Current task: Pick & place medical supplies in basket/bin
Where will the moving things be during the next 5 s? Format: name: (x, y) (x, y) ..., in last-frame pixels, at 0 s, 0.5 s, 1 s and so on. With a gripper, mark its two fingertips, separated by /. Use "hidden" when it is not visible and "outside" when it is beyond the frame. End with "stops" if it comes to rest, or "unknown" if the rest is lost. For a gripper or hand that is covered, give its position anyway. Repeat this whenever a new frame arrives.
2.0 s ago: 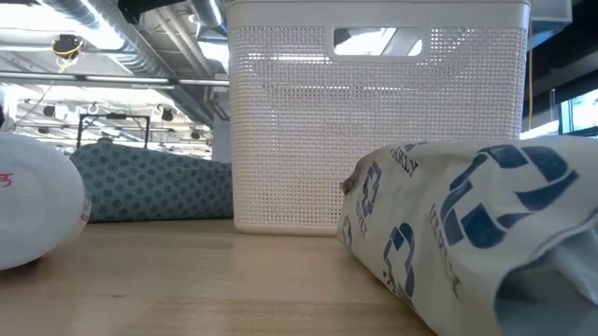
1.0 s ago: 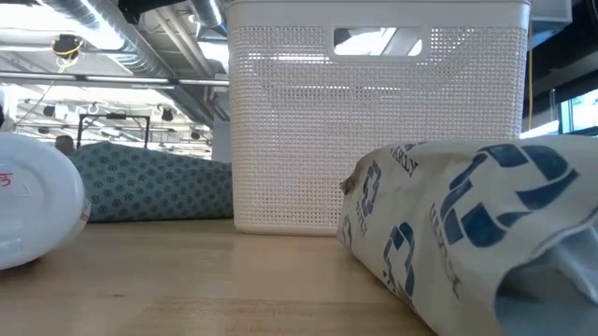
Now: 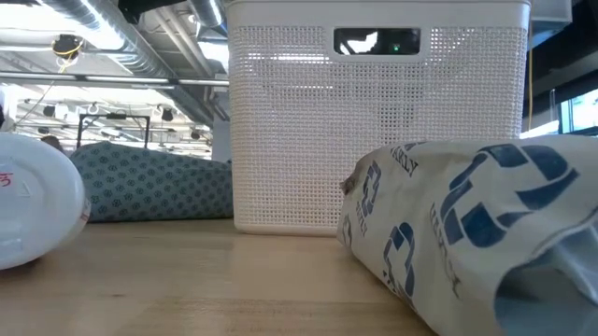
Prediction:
white woven plastic basket: (377, 115) (377, 115) (377, 115) (413, 114) (436, 113) stops
robot's right gripper: (388, 158)/(390, 161) (400, 177)/(401, 178) (408, 176)/(410, 178) (428, 166)/(443, 173) (455, 171)/(475, 174) (450, 171)/(472, 175) (450, 161)/(477, 167) (420, 59)/(432, 75) outside outside outside

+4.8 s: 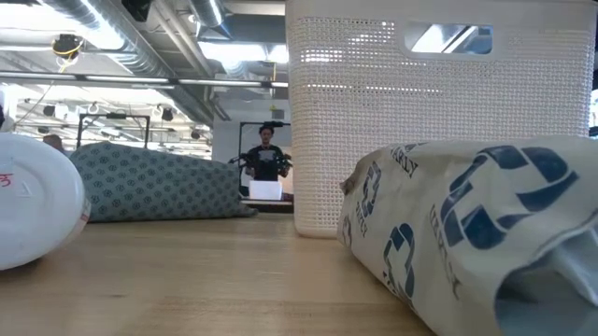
robot's left gripper: outside (219, 18)/outside (179, 63)/(127, 41) (115, 110)/(15, 97) (69, 93)/outside (59, 92)/outside (64, 90)/outside (63, 105)/outside (86, 119)/outside (90, 106)/outside (105, 121)/outside

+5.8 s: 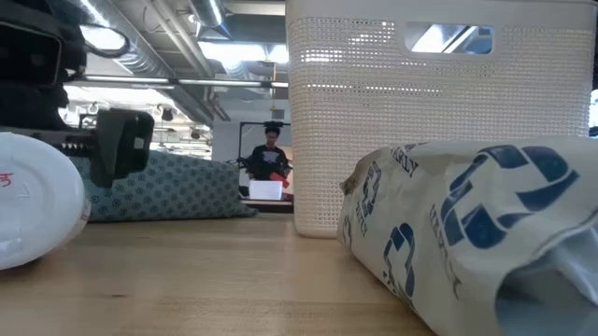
white pill bottle: (26, 201) (26, 201) (26, 201) (26, 201) (31, 201) (42, 203) (46, 202) (67, 177) (128, 123) (204, 57) hidden
robot's left gripper: (104, 182)/outside (109, 189)/outside (108, 203)/outside (103, 204)/outside (92, 205)/outside (86, 205)/outside (76, 210)/outside (75, 216)/outside (91, 180)/outside (208, 66)/(166, 60) outside

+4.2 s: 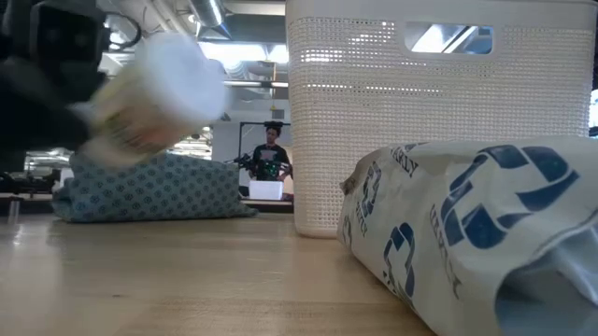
white woven plastic basket: (440, 113) (440, 113) (440, 113) (440, 113) (440, 113) (440, 113) (434, 113) (425, 113) (425, 113) (425, 113) (431, 111)
white pill bottle: (152, 101) (239, 28) hidden hidden hidden hidden hidden hidden hidden hidden hidden
robot's left gripper: (159, 131)/(92, 132) (229, 45)/(194, 37) outside outside (397, 30)/(388, 47) (403, 86)/(388, 103) (392, 102)/(367, 117) (397, 110)/(367, 123) (392, 141)/(363, 147) (392, 166)/(362, 169) (402, 154)/(368, 159)

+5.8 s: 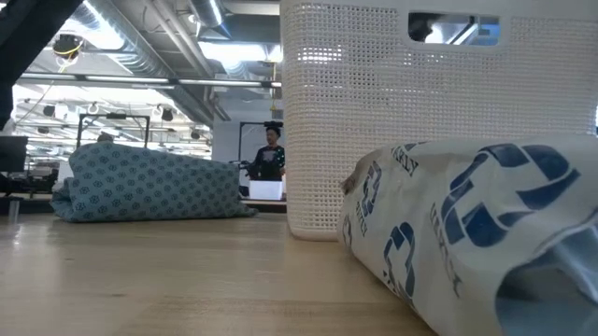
robot's left gripper: (426, 89)/(393, 107) outside outside (148, 40)/(128, 30) (18, 91)/outside outside outside outside outside outside outside

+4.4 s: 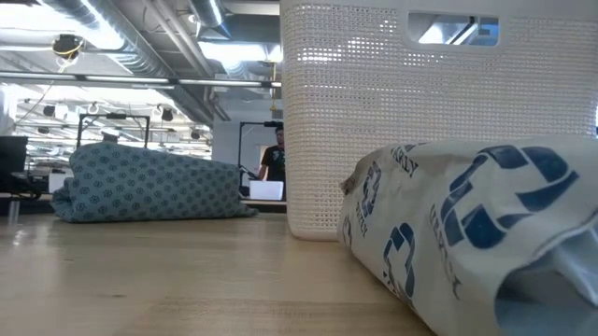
robot's left gripper: outside outside outside outside (78, 22)/outside outside outside (384, 87)/(385, 78) (384, 146)/(382, 142) (383, 155)/(382, 152) (372, 86)/(370, 77)

